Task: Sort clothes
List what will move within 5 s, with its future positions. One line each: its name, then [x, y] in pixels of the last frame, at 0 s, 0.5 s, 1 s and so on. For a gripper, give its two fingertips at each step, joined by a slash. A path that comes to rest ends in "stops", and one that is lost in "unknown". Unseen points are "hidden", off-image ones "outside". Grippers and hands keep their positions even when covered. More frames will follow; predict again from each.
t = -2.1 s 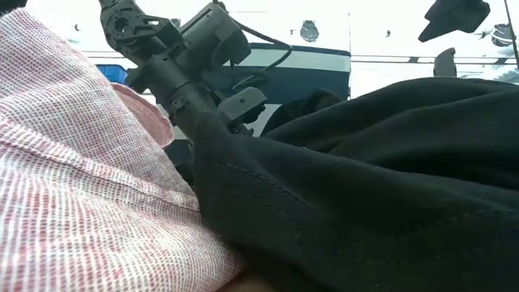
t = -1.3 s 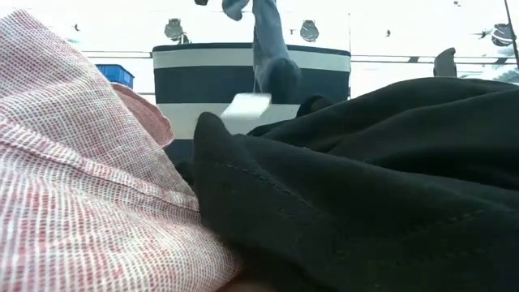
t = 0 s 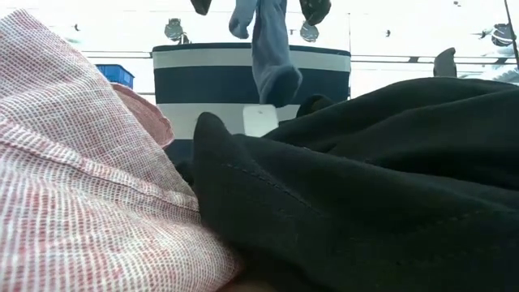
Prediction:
blue sock with white tag: [268, 47] [297, 10] [292, 7] [280, 44] hidden hidden hidden hidden hidden hidden hidden
robot's left gripper: outside [219, 16]/[216, 2] [188, 58]/[187, 49] [191, 55]/[191, 45] [187, 67]/[187, 59] [184, 72]/[179, 60] [220, 135]/[215, 130] [245, 175]/[239, 185] [244, 203]/[237, 210] [262, 93]/[262, 93] outside
robot's right gripper: outside outside outside [273, 31]/[273, 31] [284, 64]/[287, 67] [291, 45]/[296, 52] outside/[316, 12] [343, 2]/[334, 29] outside/[335, 17] outside/[335, 17] outside

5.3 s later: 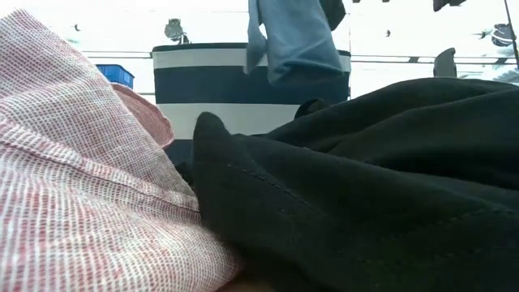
light blue sock: [294, 34] [290, 27] [304, 7] [285, 7] [243, 31] hidden hidden hidden hidden hidden hidden
black garment: [373, 188] [373, 188] [373, 188] [373, 188] [373, 188] [373, 188] [373, 188] [373, 188] [373, 188] [372, 186] [374, 161]
robot's left gripper: outside outside [232, 17]/[228, 11] [198, 42]/[193, 35] [182, 18]/[176, 5] [178, 17]/[172, 4] [177, 16]/[169, 2] [155, 22]/[143, 3] [157, 19]/[145, 0] [161, 19]/outside [161, 19]/[150, 1]
robot's right gripper: outside outside/[271, 0] outside outside [227, 30]/[227, 30] [218, 84]/[220, 86] [231, 59]/[235, 65] [305, 5]/[296, 23] [310, 92]/[314, 102] [304, 145]/[307, 149] outside

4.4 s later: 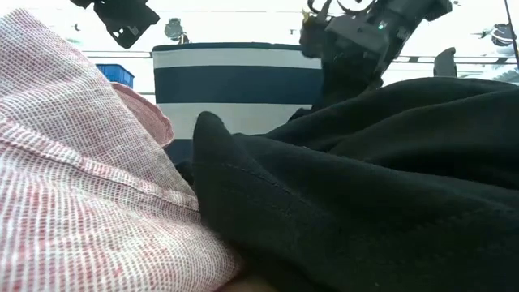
black garment: [373, 188] [371, 170] [389, 136] [414, 148] [418, 163] stops
maroon garment: hidden hidden [180, 182] [180, 182] [180, 182] [180, 182] [186, 176] [215, 150] [244, 123] [268, 107] [269, 134]
pink woven shirt: [81, 178] [83, 178] [91, 177] [91, 177] [91, 177] [91, 177] [92, 177] [99, 177] [106, 178] [112, 178] [113, 178]
robot's left gripper: [161, 20]/[150, 2] [161, 19]/[151, 0] [161, 19]/[150, 1] [163, 17]/outside [166, 11]/outside [166, 11]/outside [150, 29]/[139, 9] [148, 33]/[137, 14] [149, 33]/[138, 14] [149, 33]/[138, 14] [152, 34]/[142, 16]
robot's right gripper: [307, 137]/[310, 142] [322, 33]/[322, 33] outside [441, 54]/[441, 54] outside outside [217, 69]/[214, 79] [178, 199]/[182, 197] [230, 164]/[230, 164] outside [275, 21]/[275, 21]

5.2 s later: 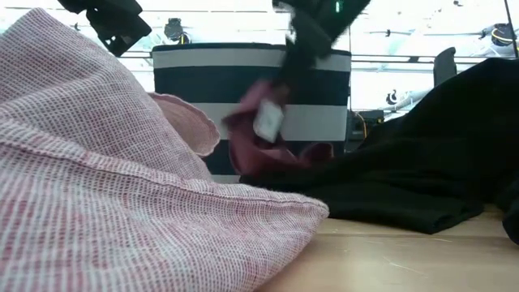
maroon garment: [269, 144] [274, 153] [277, 161] stops
grey sock with teal patch: hidden hidden hidden hidden hidden [150, 10] [180, 14] [230, 22] [281, 29] hidden hidden
robot's left gripper: [152, 32]/[142, 13] [145, 31]/[134, 12] [156, 43]/[148, 29] [153, 47]/[145, 34] [153, 47]/[145, 34] [149, 55]/[140, 43] [158, 71]/[161, 64] [121, 116]/[130, 117] [97, 143]/[107, 144] [95, 145]/[104, 145] [75, 143]/[85, 146]
robot's right gripper: [271, 88]/[272, 88] [280, 67]/[284, 76] [128, 8]/[139, 36] outside/[18, 56] [42, 94]/[48, 97] outside outside outside [288, 14]/[288, 14] [274, 59]/[274, 59] [287, 63]/[293, 69]

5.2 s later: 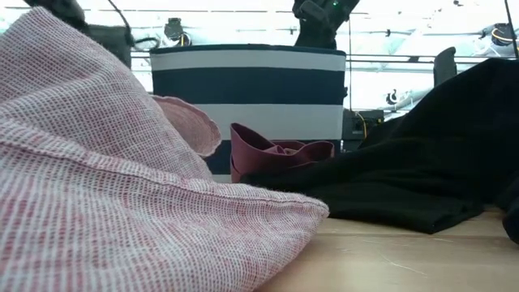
dark grey sock: hidden hidden hidden hidden hidden [187, 18] [200, 15] [216, 10] [237, 4] [259, 24] hidden
navy and white striped basket: [247, 119] [248, 120] [252, 120] [260, 118] stops
robot's left gripper: [66, 155]/[78, 157] [46, 186]/[61, 188] [71, 184]/[72, 185] [140, 120]/[140, 120] [135, 73]/[136, 73] [180, 11]/[180, 11] outside outside [192, 17]/[195, 8] [190, 4]/outside [178, 2]/outside
robot's right gripper: [291, 63]/[296, 70] [291, 62]/[296, 69] [290, 62]/[295, 69] [295, 65]/[300, 72] [295, 64]/[300, 72] outside outside [203, 2]/[207, 7] outside [259, 22]/[259, 22] [254, 66]/[254, 66]

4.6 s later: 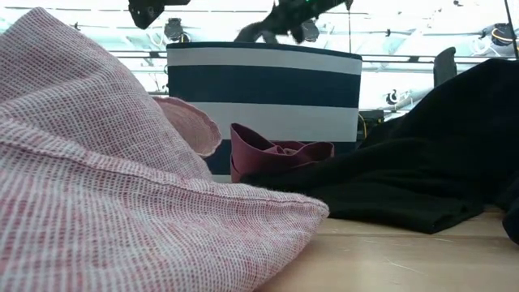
robot's left gripper: [190, 0]/outside [174, 2]/outside [171, 21]/outside [173, 51]/[167, 28] [205, 55]/[202, 42] [228, 112]/[233, 108] [231, 125]/[236, 122] stops
robot's right gripper: [255, 33]/[255, 33] [256, 68]/[256, 69] [258, 71]/[258, 72] [260, 73]/[264, 77] [296, 24]/[297, 34] [351, 9]/[346, 24] [321, 140]/[322, 143] [323, 156]/[320, 152] [319, 156]/[318, 150] [317, 168]/[317, 161] [308, 176]/[308, 166]

